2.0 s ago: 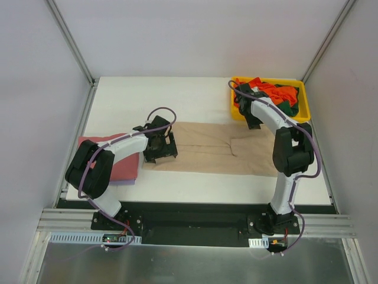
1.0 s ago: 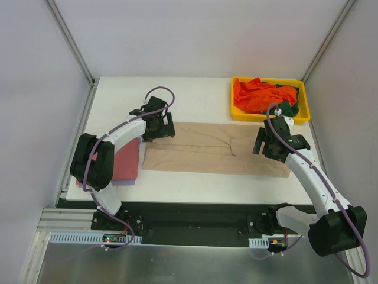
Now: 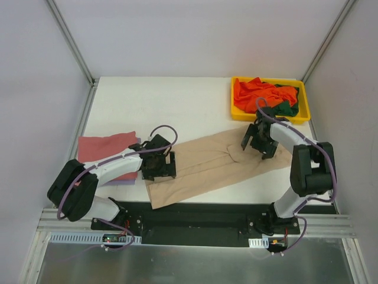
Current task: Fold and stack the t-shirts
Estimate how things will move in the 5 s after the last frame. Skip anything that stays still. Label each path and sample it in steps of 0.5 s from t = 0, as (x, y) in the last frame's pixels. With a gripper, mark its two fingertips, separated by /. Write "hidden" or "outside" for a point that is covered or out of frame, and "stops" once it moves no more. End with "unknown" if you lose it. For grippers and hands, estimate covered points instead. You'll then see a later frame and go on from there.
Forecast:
tan t-shirt: (212, 165) (192, 161) (172, 158) (173, 156) (176, 153) (183, 150) (185, 149) (186, 148) (187, 146) stops
robot's left gripper: (154, 179)/(174, 176) (148, 183)/(169, 180) (149, 165)/(170, 163) (146, 172)/(166, 169) (148, 177)/(168, 174) (163, 184)/(183, 182) (182, 180)/(202, 180) (164, 175)/(184, 173) (173, 174)/(192, 173) (178, 167)/(197, 165) (149, 196)/(165, 191)
robot's right gripper: (245, 149)/(263, 157) (215, 145)/(233, 145) (177, 136)/(193, 130) (185, 136)/(201, 130) (198, 137)/(215, 137) (194, 110)/(209, 115) (200, 103)/(218, 104) (184, 142)/(201, 139) (191, 126)/(206, 128) (198, 121)/(215, 121) (202, 172)/(220, 166)

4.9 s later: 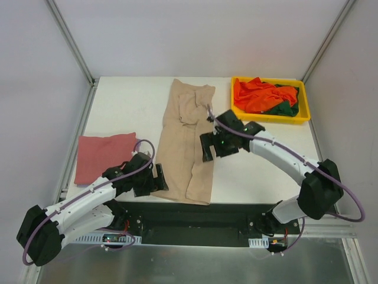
robot's left gripper: (151, 193)/(167, 188) (158, 195)/(161, 193) (153, 201)/(167, 195) (135, 202)/(155, 194) (134, 201)/(154, 193) (137, 200)/(155, 193) (144, 199)/(151, 197) (147, 199)/(152, 198) (147, 200)/(153, 198) (149, 199)/(152, 198) (151, 197)/(152, 197)
robot's right gripper: (204, 160)/(221, 155) (198, 195)/(215, 187) (183, 196)/(200, 186) (184, 195)/(192, 191) (190, 194)/(190, 194) (191, 193)/(191, 193) (189, 192)/(189, 192) (178, 193)/(178, 193) (168, 204)/(183, 191) (180, 212)/(188, 194) (183, 211)/(187, 200)

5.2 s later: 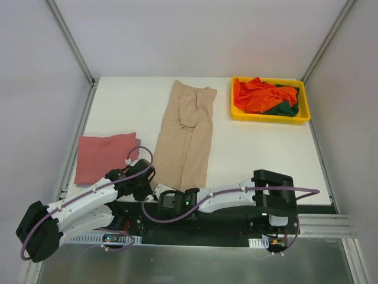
tan t-shirt: (184, 144) (185, 143) (185, 144) (185, 144) (185, 144) (187, 145) (187, 141) (188, 135) (187, 134) stops
robot's left gripper: (152, 197)/(152, 197) (152, 197)/(153, 197) (152, 197)/(153, 197) (152, 197)/(153, 197) (152, 197)/(152, 197) (155, 196)/(155, 196) (157, 185)/(158, 184) (159, 152)/(160, 152) (162, 137)/(163, 137) (164, 135)/(165, 135) (150, 133)/(169, 125)
robot's right gripper: (185, 205)/(187, 200) (191, 201)/(192, 197) (180, 209)/(183, 203) (182, 210)/(188, 197) (188, 202)/(190, 197) (190, 206)/(190, 206) (194, 194)/(194, 194) (197, 156)/(197, 156) (198, 141)/(198, 141) (199, 137)/(200, 137) (196, 135)/(209, 122)

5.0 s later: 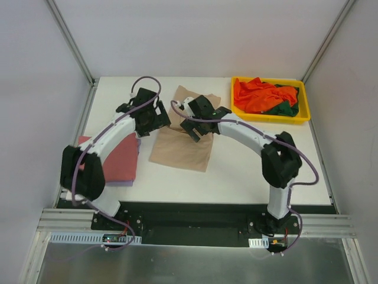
tan t-shirt: (187, 131) (187, 131) (190, 126) (190, 126) (190, 126) (190, 126) (190, 126) (188, 130) (183, 152) (181, 160) (182, 157)
robot's left gripper: (150, 133)/(168, 125) (139, 157)/(158, 148) (140, 160)/(158, 151) (148, 158)/(162, 151) (149, 160)/(159, 156) (153, 157)/(158, 155) (157, 155)/(157, 155) (155, 158)/(155, 158) (145, 161)/(145, 161) (144, 157)/(144, 157) (155, 136)/(156, 136)
robot's right gripper: (196, 136)/(209, 122) (175, 148)/(189, 140) (183, 128)/(199, 122) (205, 145)/(222, 145) (202, 159)/(217, 164) (200, 158)/(208, 162) (201, 161)/(207, 164) (203, 166)/(203, 166) (195, 189)/(195, 189) (198, 184)/(198, 184) (211, 158)/(211, 158)

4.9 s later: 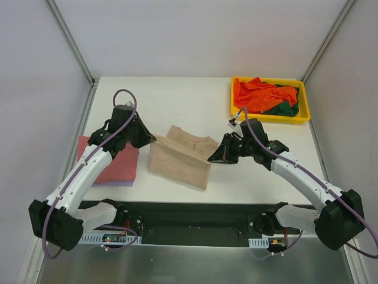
tan t-shirt: (182, 158) (185, 149) (185, 147) (185, 147) (187, 146) (187, 152) (187, 153) (191, 152) (182, 152) (154, 153) (134, 155)
robot's left gripper: (154, 138)/(154, 138) (165, 125)/(165, 125) (155, 119)/(172, 111) (170, 132)/(187, 124) (167, 133)/(183, 125) (158, 152)/(177, 148) (151, 154)/(169, 148) (165, 153)/(174, 151) (163, 146)/(164, 146) (139, 141)/(140, 141) (120, 143)/(121, 143)
robot's right gripper: (209, 160)/(209, 160) (213, 146)/(213, 146) (208, 128)/(223, 133) (195, 139)/(210, 142) (198, 132)/(212, 136) (210, 153)/(228, 153) (227, 160)/(244, 162) (229, 163)/(247, 165) (238, 166)/(257, 166) (243, 166)/(264, 166) (244, 167)/(265, 166)

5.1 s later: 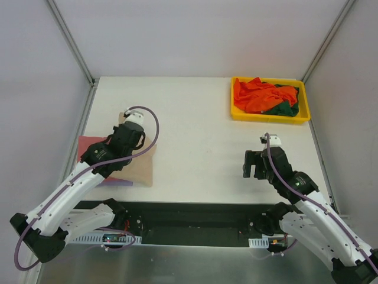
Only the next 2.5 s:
tan t-shirt: (131, 156) (124, 154) (118, 153) (114, 153) (108, 154) (104, 155)
robot's left gripper: (118, 141)/(119, 141) (111, 131)/(112, 132) (102, 142)/(103, 142) (79, 137)/(100, 139) (85, 126)/(109, 119) (139, 153)/(157, 152)
robot's right gripper: (244, 167)/(265, 166) (245, 167)/(266, 166) (246, 167)/(267, 167) (245, 169)/(267, 168) (248, 167)/(270, 168) (254, 162)/(274, 169)

